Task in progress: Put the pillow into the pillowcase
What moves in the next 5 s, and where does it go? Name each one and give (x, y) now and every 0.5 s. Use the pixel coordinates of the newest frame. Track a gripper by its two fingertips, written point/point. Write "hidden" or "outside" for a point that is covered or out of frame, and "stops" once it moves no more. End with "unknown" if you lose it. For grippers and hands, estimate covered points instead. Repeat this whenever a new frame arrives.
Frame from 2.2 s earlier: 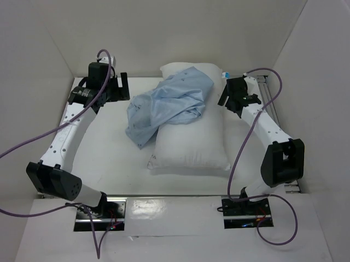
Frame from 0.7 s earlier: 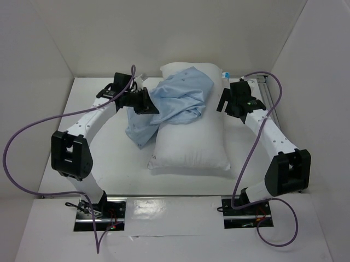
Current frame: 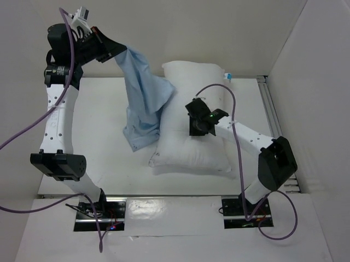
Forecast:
white pillow: (192, 117) (209, 117) (227, 116) (231, 116) stops
light blue pillowcase: (144, 100) (142, 101) (142, 103) (141, 104) (141, 104) (142, 101) (148, 94) (155, 102) (154, 127) (151, 138) (147, 134)
robot's left gripper: (126, 47)/(126, 47) (120, 48)/(120, 48) (120, 54)/(120, 54) (119, 57)/(119, 57) (118, 57)/(118, 57) (116, 57)/(116, 57) (103, 48)/(103, 48) (62, 46)/(62, 46) (98, 62)/(98, 62) (93, 101)/(104, 92) (104, 137)/(114, 128)
robot's right gripper: (192, 133)/(196, 133) (239, 118)/(242, 118) (169, 112)/(186, 113) (150, 120)/(162, 125) (148, 115)/(151, 116) (158, 103)/(158, 103) (191, 63)/(191, 63) (220, 38)/(220, 38) (164, 60)/(165, 60) (161, 83)/(176, 82) (172, 143)/(189, 139)

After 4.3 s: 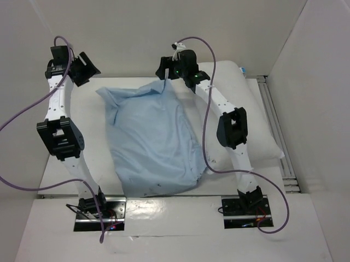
light blue pillowcase: (153, 140) (149, 136) (145, 131) (141, 127) (136, 120) (134, 117) (134, 117) (134, 117) (134, 116) stops
robot's left gripper: (89, 80)/(100, 72) (102, 131)/(113, 122) (108, 130)/(109, 130) (101, 131)/(101, 131) (92, 127)/(102, 117) (145, 122)/(159, 124) (174, 145)/(184, 150) (173, 145)/(177, 147) (173, 130)/(173, 130) (152, 107)/(152, 107) (150, 107)/(150, 107)
robot's right gripper: (155, 73)/(169, 71) (166, 108)/(182, 105) (176, 150)/(191, 147) (175, 139)/(175, 139) (164, 109)/(176, 108) (200, 79)/(219, 83) (235, 98)/(254, 106) (233, 98)/(252, 105) (230, 99)/(249, 105) (199, 95)/(217, 96) (213, 97)/(213, 97)

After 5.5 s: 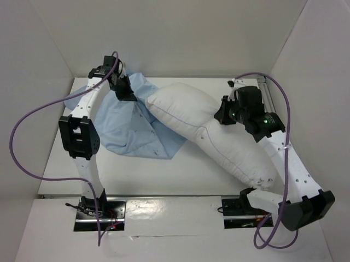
white pillow: (217, 133) (214, 136) (202, 149) (203, 151) (224, 147) (227, 147) (228, 148) (230, 148) (227, 152) stops
robot's left gripper: (136, 100)/(136, 100) (135, 101)/(135, 101) (137, 100)/(137, 100) (136, 97)/(136, 97) (133, 93)/(133, 93) (135, 92)/(135, 92) (139, 97)/(139, 97) (137, 95)/(137, 95) (137, 94)/(137, 94) (137, 93)/(137, 93) (137, 99)/(137, 99)
robot's right gripper: (216, 116)/(216, 116) (218, 125)/(218, 125) (209, 131)/(227, 128) (218, 142)/(219, 142) (245, 139)/(245, 139) (205, 110)/(225, 114) (187, 122)/(189, 123) (196, 123)/(196, 123) (176, 137)/(189, 131) (151, 126)/(162, 120) (149, 123)/(159, 116)

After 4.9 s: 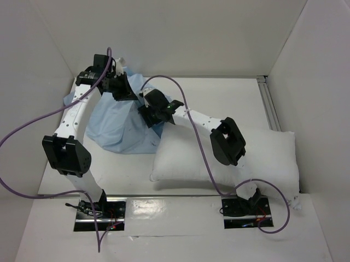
robot's left gripper: (137, 99)/(137, 99) (136, 100)/(136, 100) (136, 111)/(136, 111) (143, 119)/(143, 119) (157, 113)/(157, 113) (157, 129)/(157, 129) (154, 136)/(154, 136) (154, 137)/(154, 137) (153, 137)/(153, 137) (154, 134)/(154, 134) (155, 121)/(155, 121)
robot's right gripper: (148, 123)/(158, 117) (151, 115)/(158, 111) (174, 101)/(174, 101) (183, 99)/(183, 99) (184, 85)/(184, 85) (194, 107)/(194, 107) (186, 108)/(204, 105) (172, 145)/(183, 140) (189, 121)/(189, 121) (188, 114)/(188, 114) (195, 123)/(195, 123)

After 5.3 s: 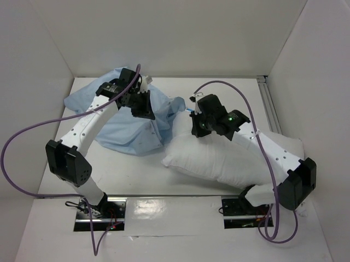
white pillow: (234, 154) (230, 151) (225, 147) (222, 148) (220, 149) (216, 150) (213, 149) stops
light blue pillowcase: (126, 111) (125, 111) (123, 110) (122, 111) (121, 113) (121, 115) (121, 117) (119, 118) (120, 118) (121, 117) (128, 111)
robot's left gripper: (154, 118)/(154, 118) (150, 126)/(150, 126) (152, 115)/(152, 115) (155, 111)/(155, 111) (156, 114)/(156, 114) (159, 126)/(159, 126) (147, 110)/(155, 108) (147, 106)/(159, 103) (150, 106)/(161, 106) (166, 105)/(166, 105) (191, 107)/(191, 107)
robot's right gripper: (193, 132)/(193, 132) (191, 115)/(191, 115) (186, 108)/(186, 108) (180, 112)/(180, 112) (176, 131)/(176, 131) (169, 123)/(169, 123) (170, 127)/(170, 127) stops

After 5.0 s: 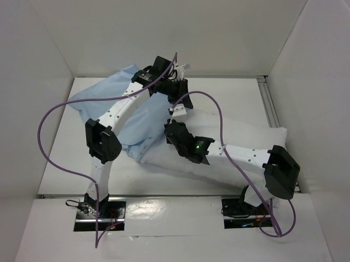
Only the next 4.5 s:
white pillow: (214, 148) (213, 148) (213, 148) (213, 148) (214, 147) (215, 144) (217, 141) (217, 142) stops
light blue pillowcase: (129, 110) (128, 110) (128, 110) (128, 110) (125, 109) (123, 108) (123, 107) (123, 109) (124, 114) (124, 118)
robot's left gripper: (191, 108)/(193, 108) (160, 93)/(167, 91) (134, 137)/(148, 137) (137, 150)/(147, 150) (145, 149)/(145, 149) (148, 147)/(148, 147) (150, 147)/(150, 147) (154, 141)/(154, 141) (156, 134)/(156, 134) (147, 124)/(153, 124)
robot's right gripper: (170, 128)/(170, 128) (171, 128)/(171, 128) (171, 129)/(171, 129) (171, 129)/(171, 129) (171, 128)/(171, 128) (173, 112)/(173, 112) (175, 106)/(175, 106) (174, 104)/(174, 104) (173, 115)/(173, 115) (172, 117)/(172, 117)

